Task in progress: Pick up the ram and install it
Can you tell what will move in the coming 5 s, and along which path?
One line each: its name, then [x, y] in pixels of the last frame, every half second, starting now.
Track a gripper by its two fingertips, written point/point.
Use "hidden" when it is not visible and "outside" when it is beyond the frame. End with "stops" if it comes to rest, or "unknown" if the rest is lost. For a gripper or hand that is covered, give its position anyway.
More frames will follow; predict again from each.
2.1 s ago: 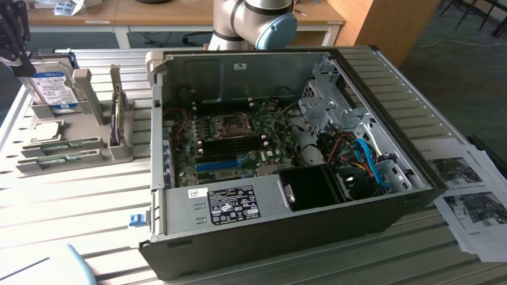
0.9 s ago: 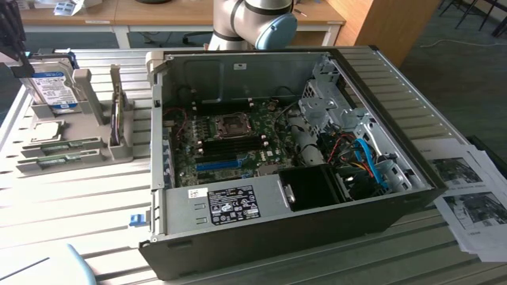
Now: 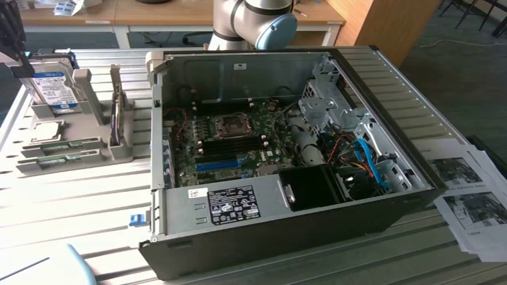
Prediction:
black robot gripper: [24, 76]/[31, 66] [24, 77]/[31, 68] [25, 79]/[32, 70] [27, 82]/[34, 73] [29, 86]/[36, 76] [30, 88]/[37, 78] [31, 89]/[37, 79] [31, 90]/[37, 80] stops

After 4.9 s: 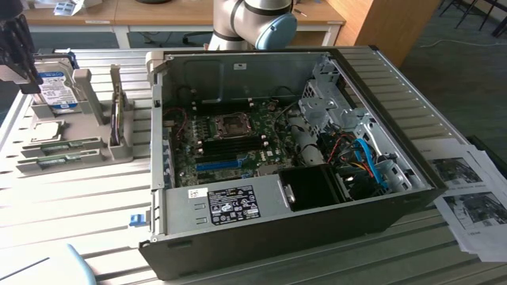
black robot gripper: [32, 93]/[38, 83] [33, 95]/[39, 85] [34, 98]/[41, 88] [37, 102]/[44, 92] [40, 106]/[47, 95] [42, 109]/[49, 99] [44, 113]/[51, 103] [47, 117]/[53, 107] [49, 121]/[55, 110] [52, 124]/[57, 113] [52, 124]/[58, 114]

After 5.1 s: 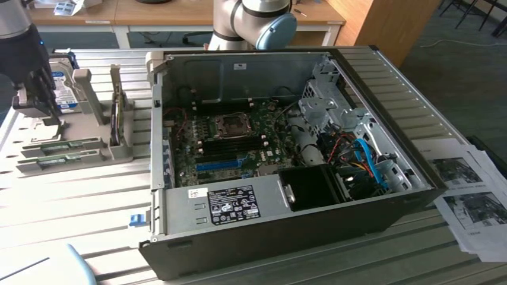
black robot gripper: [52, 124]/[58, 114] [52, 125]/[57, 115] [51, 126]/[57, 116] [51, 127]/[56, 117] [51, 129]/[56, 118] [50, 130]/[55, 120] [50, 131]/[55, 120] [49, 132]/[56, 122] [51, 134]/[57, 123] [52, 136]/[58, 125] [53, 137]/[59, 127]

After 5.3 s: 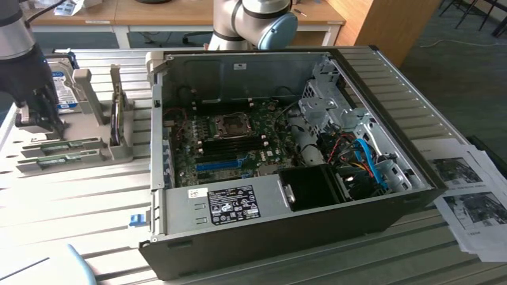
black robot gripper: [54, 139]/[59, 128] [55, 140]/[61, 130] [57, 141]/[62, 131] [57, 142]/[62, 132] [57, 143]/[62, 133] [56, 145]/[61, 135] [56, 147]/[61, 136] [56, 148]/[61, 138] [57, 149]/[62, 139] [58, 152]/[63, 141] [59, 153]/[64, 143]

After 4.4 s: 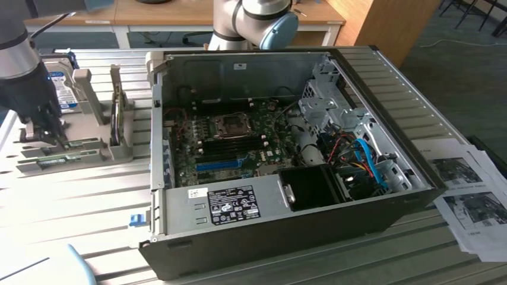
black robot gripper: [58, 151]/[63, 141] [59, 153]/[64, 143] [60, 154]/[64, 144] [60, 156]/[65, 146] [62, 156]/[66, 146] [63, 156]/[67, 146] [65, 157]/[69, 146] [66, 158]/[70, 147] stops

